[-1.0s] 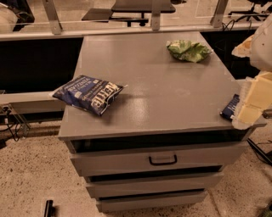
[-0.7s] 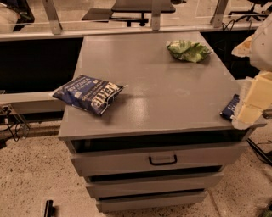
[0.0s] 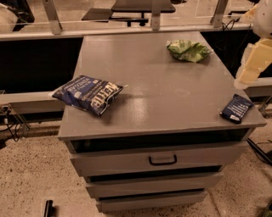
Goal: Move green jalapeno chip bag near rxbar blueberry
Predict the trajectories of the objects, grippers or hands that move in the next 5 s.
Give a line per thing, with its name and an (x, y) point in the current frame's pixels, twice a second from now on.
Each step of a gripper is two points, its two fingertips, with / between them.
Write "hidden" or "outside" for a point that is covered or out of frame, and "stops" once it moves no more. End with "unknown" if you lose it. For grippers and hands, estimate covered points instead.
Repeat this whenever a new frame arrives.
robot gripper with yellow fingers: (240, 86)/(239, 21) (225, 70)/(232, 11) (219, 64)/(229, 9) (218, 64)/(228, 12) (213, 64)/(226, 17) (207, 64)/(223, 22) (203, 65)/(221, 26) (198, 67)/(218, 30) (194, 68)/(214, 33) (194, 64)/(206, 41) (196, 59)/(202, 46)

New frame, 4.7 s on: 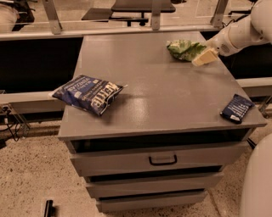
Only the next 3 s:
green jalapeno chip bag: (189, 51) (187, 51) (189, 52) (193, 52) (198, 56) (205, 61) (212, 67)
robot gripper with yellow fingers: (194, 63)/(204, 44) (197, 57)/(202, 47) (203, 53)/(205, 46) (210, 50)/(212, 43) (218, 52)/(220, 46) (227, 57)/(230, 51) (236, 62)/(239, 56)

